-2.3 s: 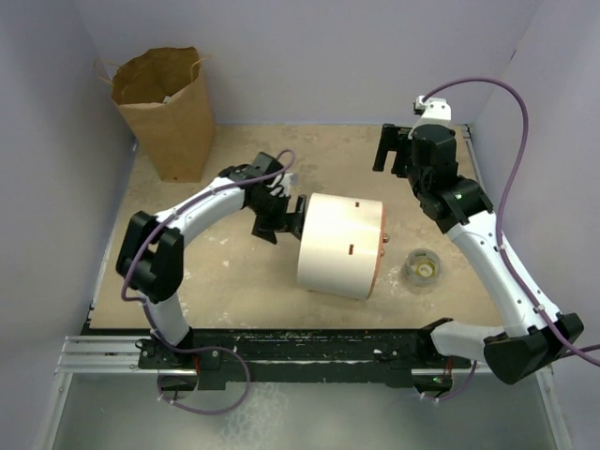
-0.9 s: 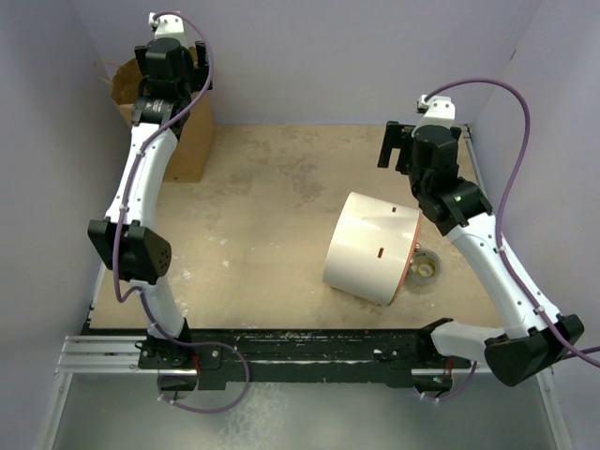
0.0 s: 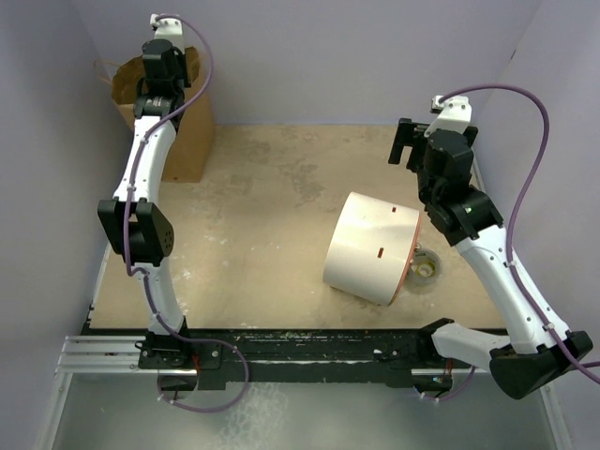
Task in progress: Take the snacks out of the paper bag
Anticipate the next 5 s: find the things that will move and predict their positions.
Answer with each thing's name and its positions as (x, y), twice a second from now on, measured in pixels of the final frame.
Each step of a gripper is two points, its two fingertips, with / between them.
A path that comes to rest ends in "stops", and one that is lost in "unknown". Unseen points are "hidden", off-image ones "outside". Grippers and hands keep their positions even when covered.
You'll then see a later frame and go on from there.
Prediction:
brown paper bag: (166, 112) (166, 112) (166, 112) (166, 112) (169, 121) (184, 155) (198, 184) stops
robot's left gripper: (171, 66)/(171, 66) (154, 57)/(183, 59) (172, 69)/(197, 72) (187, 65)/(187, 65) (173, 92)/(173, 92) (178, 133)/(178, 133) (245, 158)/(245, 158) (198, 140)/(232, 138) (109, 164)/(141, 147) (119, 153)/(134, 139) (128, 155)/(136, 144)
robot's right gripper: (401, 138)/(444, 142) (396, 139)/(438, 142) (404, 137)/(447, 142) (405, 137)/(447, 142) (397, 139)/(439, 142) (362, 149)/(402, 143) (332, 147)/(369, 139) (329, 154)/(363, 148) (331, 153)/(367, 144) (309, 164)/(343, 142) (312, 164)/(346, 141)

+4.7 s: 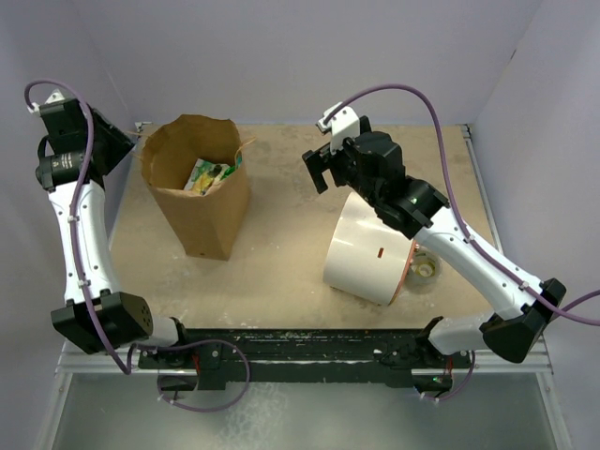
brown paper bag: (200, 183) (200, 183) (194, 185) (185, 188) (173, 194) (177, 208) (185, 220) (192, 231) (196, 233) (201, 241) (203, 245)
green and white chip packet: (208, 179) (208, 179) (204, 179) (196, 180) (178, 189) (182, 200) (191, 206) (200, 213) (203, 217) (205, 224) (207, 229)
robot's left gripper: (119, 154)/(131, 141) (134, 157)/(141, 146) (128, 149)/(128, 149) (97, 130)/(97, 130) (119, 131)/(119, 131) (154, 137)/(154, 137) (172, 163)/(172, 163) (177, 171)/(177, 171) (179, 176)/(179, 176) (179, 178)/(179, 178) (180, 192)/(180, 192)
robot's right gripper: (311, 165)/(345, 142) (313, 164)/(347, 141) (314, 162)/(348, 139) (312, 163)/(346, 140) (311, 160)/(346, 138) (289, 169)/(320, 148) (242, 209)/(262, 186) (223, 226)/(244, 208) (195, 186)/(208, 164) (183, 191)/(187, 183) (185, 190)/(186, 188)

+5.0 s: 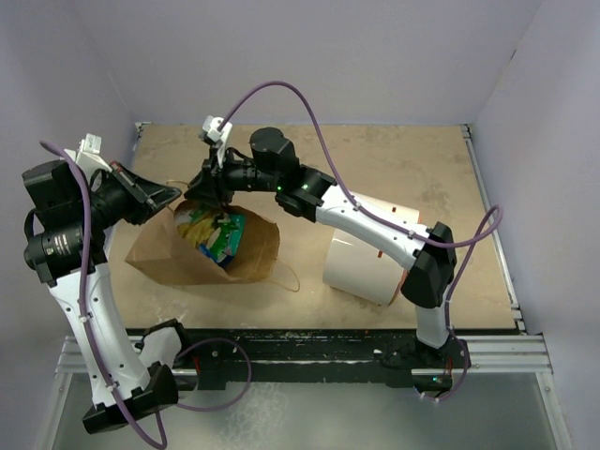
brown paper bag: (203, 245) (206, 253) (207, 255) (207, 257) (207, 257) (204, 252) (203, 249) (204, 250) (203, 250) (199, 248) (197, 246)
green and white chip packet: (207, 229) (212, 237) (215, 238) (216, 239) (217, 239) (213, 238) (211, 238) (213, 240) (209, 240) (207, 239) (204, 239)
robot's left gripper: (179, 190)/(179, 190) (173, 211)/(187, 197) (180, 203)/(190, 194) (191, 191)/(193, 188) (191, 198)/(191, 198) (184, 194)/(184, 194) (176, 194)/(176, 194) (177, 206)/(177, 206) (174, 208)/(174, 208) (174, 211)/(174, 211) (173, 221)/(173, 221)
robot's right gripper: (184, 194)/(187, 187) (188, 188)/(188, 188) (195, 191)/(196, 191) (195, 191)/(195, 191) (212, 199)/(219, 191) (268, 257)/(274, 218) (241, 283)/(233, 259) (220, 276)/(210, 252) (216, 271)/(208, 252) (212, 265)/(202, 243) (205, 251)/(205, 250)

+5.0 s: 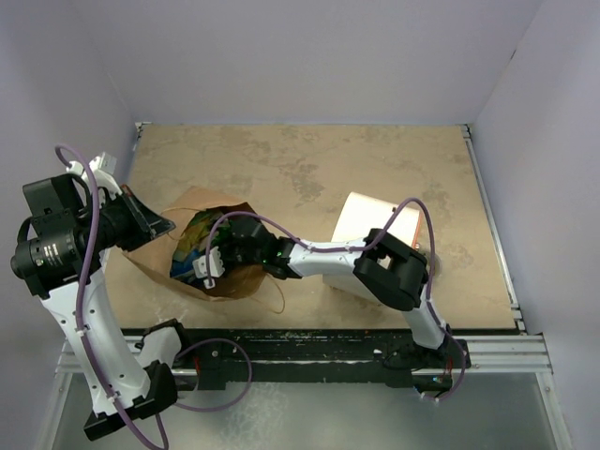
brown paper bag: (197, 246) (204, 254) (207, 260) (205, 255) (199, 251) (196, 247) stops
green and white chip packet: (203, 238) (211, 247) (215, 253) (213, 251) (210, 248) (209, 242) (208, 238) (206, 246) (212, 251) (237, 253) (242, 258)
robot's left gripper: (173, 223)/(173, 223) (174, 232)/(174, 232) (175, 228)/(175, 228) (176, 224)/(176, 224) (176, 223)/(176, 223) (177, 224)/(177, 224) (178, 225)/(178, 225) (176, 220)/(176, 220) (174, 210)/(174, 210) (172, 207)/(172, 207) (163, 205)/(163, 205)
robot's right gripper: (205, 250)/(205, 250) (204, 239)/(204, 239) (223, 267)/(217, 253) (228, 270)/(217, 249) (220, 262)/(210, 239) (214, 250)/(209, 236) (206, 237)/(206, 236) (207, 242)/(207, 241) (224, 249)/(224, 249) (252, 251)/(252, 251) (265, 254)/(265, 254)

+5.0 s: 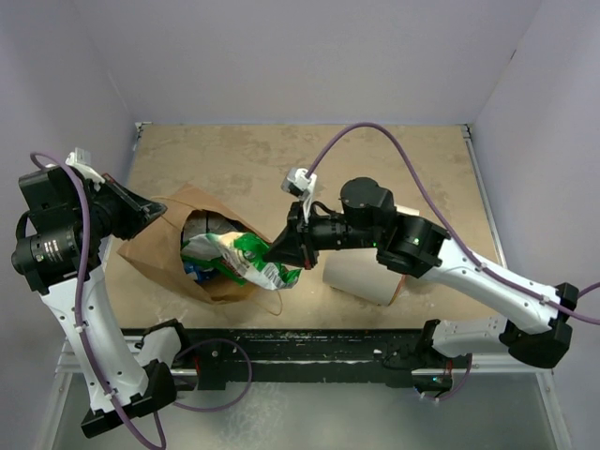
green and white chip packet: (242, 259) (281, 211) (355, 136) (435, 162) (432, 173) (431, 179) stops
blue vinegar chip packet: (206, 242) (206, 239) (208, 240) (209, 242) (212, 244) (214, 246) (214, 246) (216, 247) (216, 248) (216, 249) (216, 253)
robot's left gripper: (164, 205)/(164, 205) (156, 205)/(156, 205) (164, 208)/(164, 208) (168, 203)/(168, 203) (173, 204)/(173, 204) (180, 209)/(180, 209) (183, 209)/(183, 209) stops
robot's right gripper: (263, 255)/(263, 255) (315, 203)/(315, 203) (367, 133)/(367, 133) (447, 145)/(447, 145) (386, 150)/(408, 152) (346, 129)/(372, 122) (268, 271)/(265, 241) (233, 279)/(225, 257) (226, 259)/(219, 240) (225, 236)/(225, 235) (228, 235)/(227, 235)

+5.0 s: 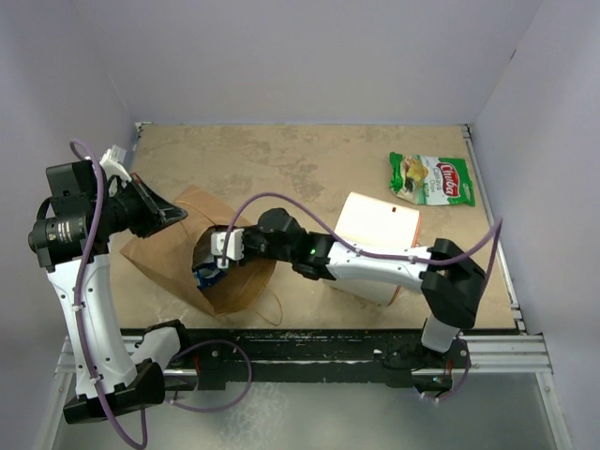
blue vinegar chip packet: (216, 253) (226, 259) (252, 242) (302, 181) (351, 110) (422, 155) (436, 175) (432, 177) (429, 178) (425, 175) (420, 172)
robot's left gripper: (185, 212)/(185, 212) (187, 210)/(187, 210) (188, 210)/(188, 210) (189, 210)/(189, 210) (189, 207)/(189, 207) (195, 191)/(195, 191) (196, 188)/(196, 188) (194, 188)/(194, 188) (194, 191)/(194, 191) (194, 194)/(194, 194) (201, 208)/(201, 208)
robot's right gripper: (229, 236)/(229, 236) (240, 259)/(240, 258) (265, 250)/(265, 250) (330, 145)/(330, 145) (388, 102)/(388, 102) (455, 147)/(455, 147) (477, 155)/(477, 155) (473, 161)/(473, 161) (423, 171)/(423, 171) (402, 165)/(413, 166) (406, 147)/(432, 148)

